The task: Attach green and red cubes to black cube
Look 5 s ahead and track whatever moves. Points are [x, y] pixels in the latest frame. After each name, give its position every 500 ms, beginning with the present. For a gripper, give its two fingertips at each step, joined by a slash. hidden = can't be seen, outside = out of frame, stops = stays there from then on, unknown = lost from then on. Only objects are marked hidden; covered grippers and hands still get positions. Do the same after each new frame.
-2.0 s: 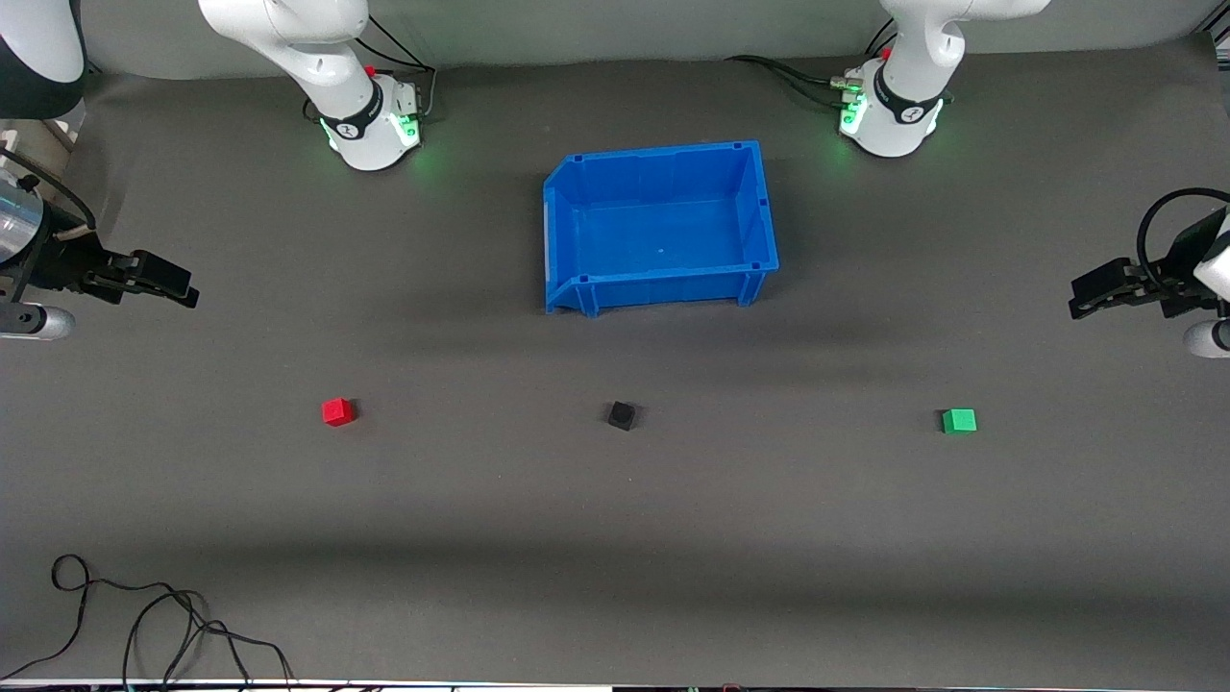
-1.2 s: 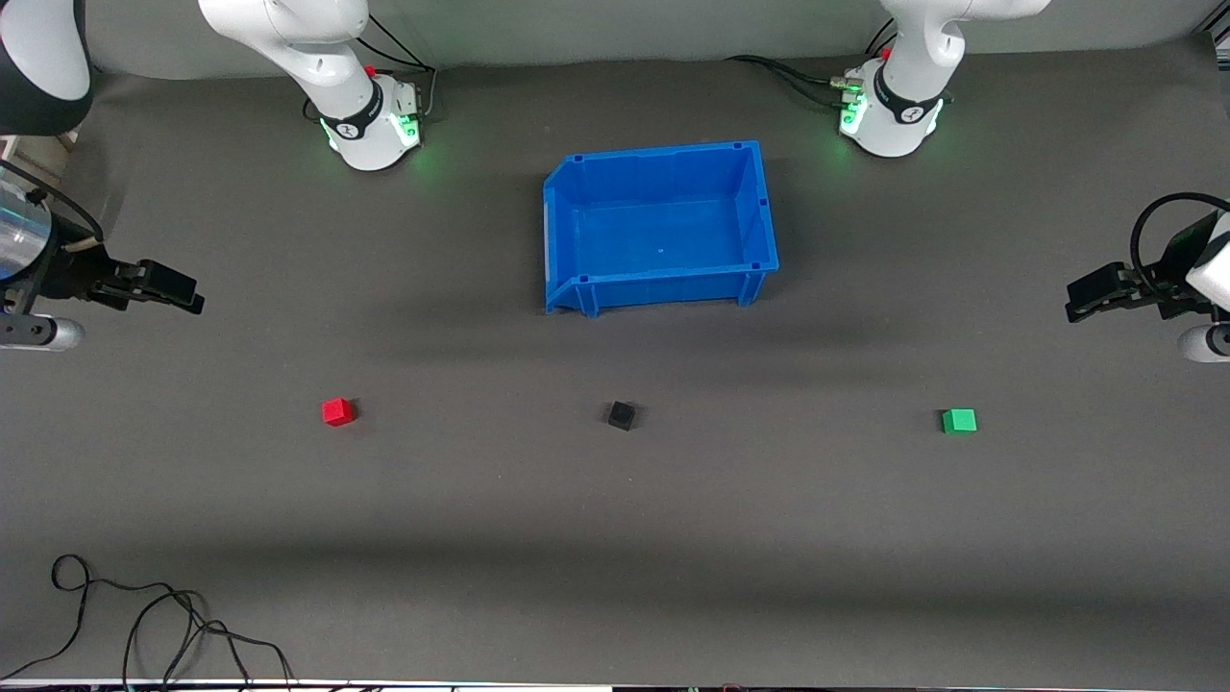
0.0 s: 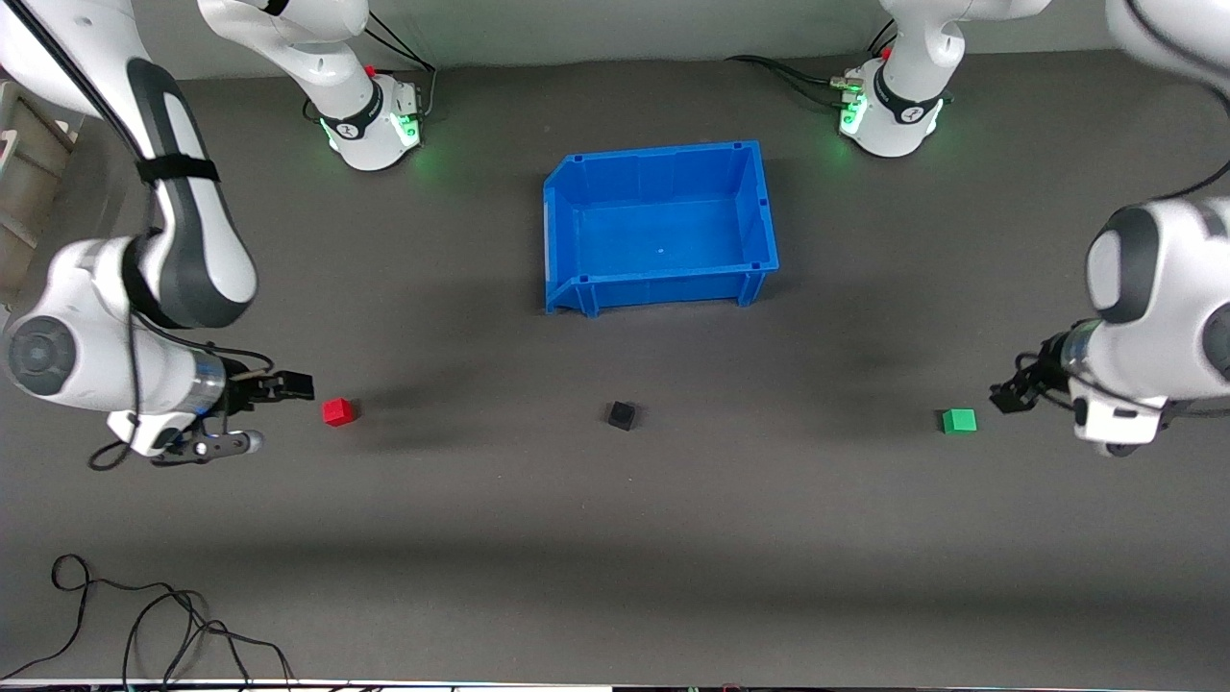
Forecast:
red cube: [338, 411] [338, 411] [338, 411] [338, 411] [338, 411] [338, 411] [338, 411] [344, 402] [375, 410] [467, 419] [527, 420]
green cube: [959, 421] [959, 421] [959, 421] [959, 421] [959, 421] [959, 429] [946, 445] [865, 455] [790, 449] [739, 440] [693, 428]
robot's left gripper: [998, 391]/[1046, 349] [1010, 415]/[1023, 362] [997, 437]/[992, 385] [976, 447]/[972, 398] [973, 448]/[968, 409] [966, 442]/[964, 421] [953, 458]/[951, 436] [869, 469]/[866, 446] [789, 461]/[787, 439] [744, 453]/[743, 432] [689, 434]/[688, 414]
robot's right gripper: [255, 404]/[310, 394] [301, 421]/[351, 409] [311, 437]/[358, 421] [311, 437]/[358, 421] [317, 433]/[363, 418] [326, 431]/[360, 421] [332, 430]/[352, 424] [335, 410]/[354, 415] [366, 411]/[376, 429] [462, 415]/[466, 438] [525, 416]/[526, 439]

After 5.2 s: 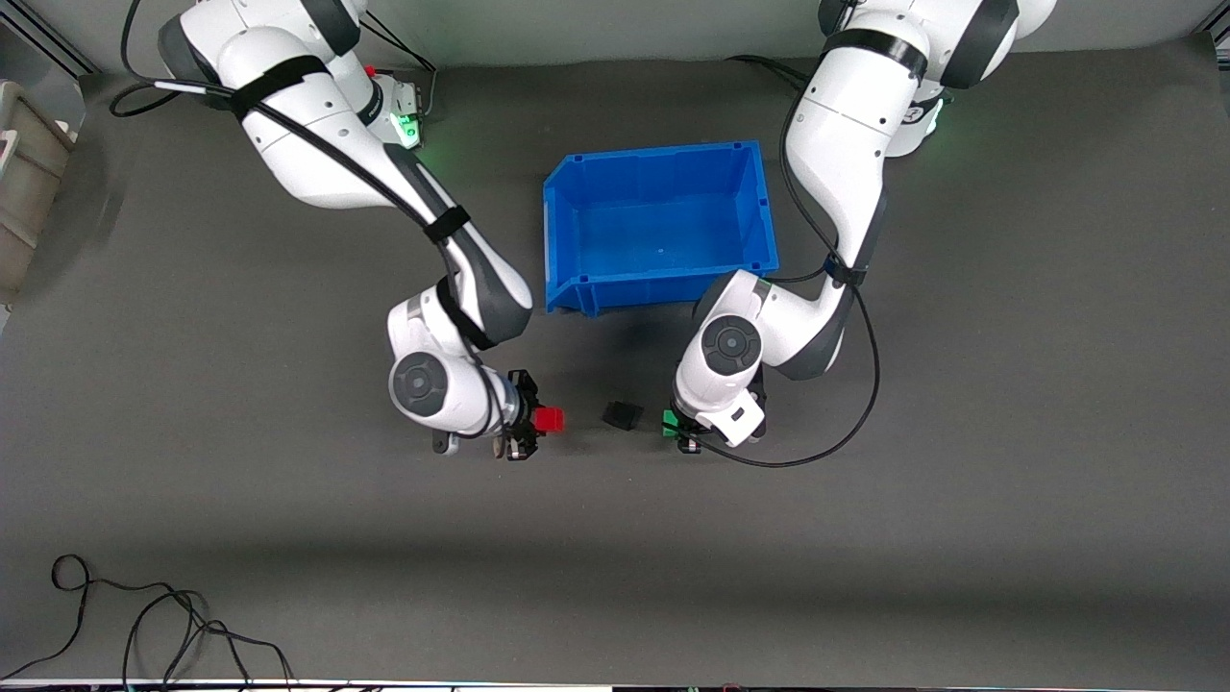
red cube: [548, 419] [571, 408] [579, 410] [585, 412] [587, 415] stops
green cube: [675, 423] [645, 419] [635, 413] [628, 410] [629, 413] stops
robot's left gripper: [681, 436]/[681, 416] [653, 434]/[653, 414] [641, 427]/[642, 407] [636, 424]/[637, 404] [637, 428]/[638, 408] [638, 431]/[638, 411] [637, 444]/[638, 402] [696, 471]/[706, 419] [834, 438]/[870, 389] [949, 354]/[1012, 337] [1040, 298]/[1113, 294]
robot's right gripper: [540, 411]/[540, 433] [563, 397]/[561, 418] [569, 402]/[566, 423] [577, 403]/[574, 424] [578, 408]/[575, 428] [579, 405]/[575, 435] [583, 398]/[576, 448] [589, 407]/[582, 460] [541, 376]/[546, 436] [392, 313]/[429, 371] [193, 270]/[259, 298]

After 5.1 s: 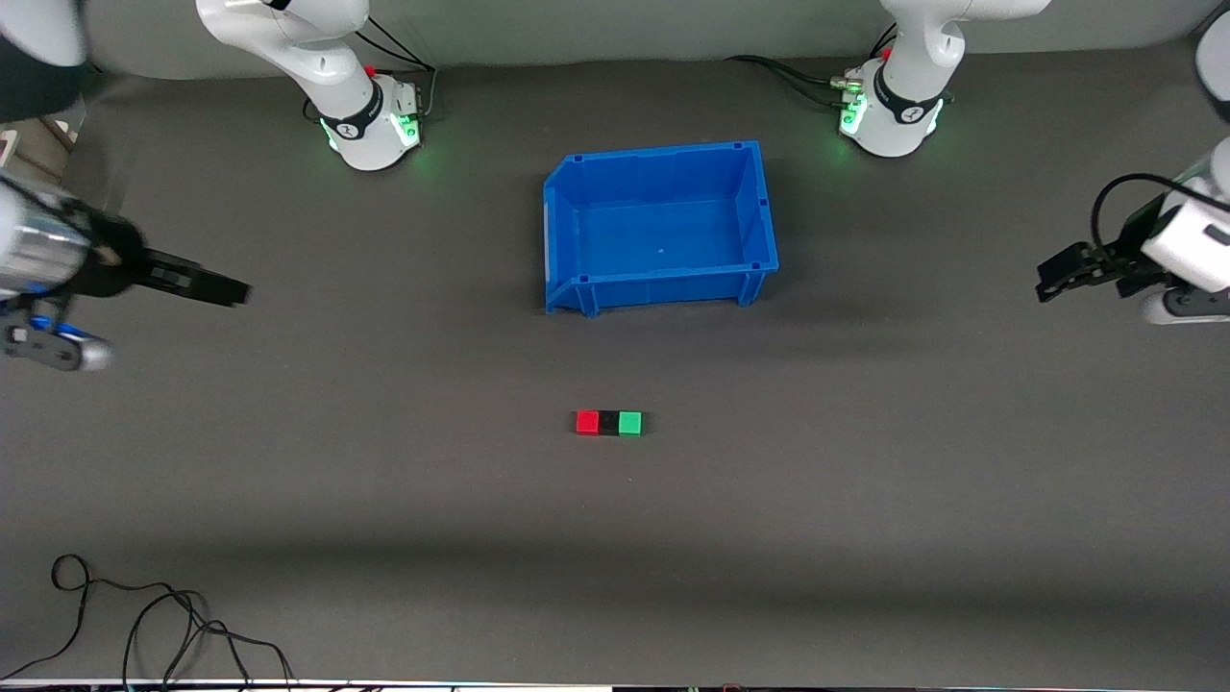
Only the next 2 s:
robot's left gripper: [1045, 294]/[1120, 289] [1076, 292]/[1153, 284] [1081, 297]/[1159, 290] [1076, 301]/[1154, 294] [1073, 302]/[1151, 296]
robot's right gripper: [175, 269]/[242, 293] [120, 288]/[191, 294] [145, 314]/[211, 314] [122, 320]/[191, 319] [131, 310]/[199, 309]

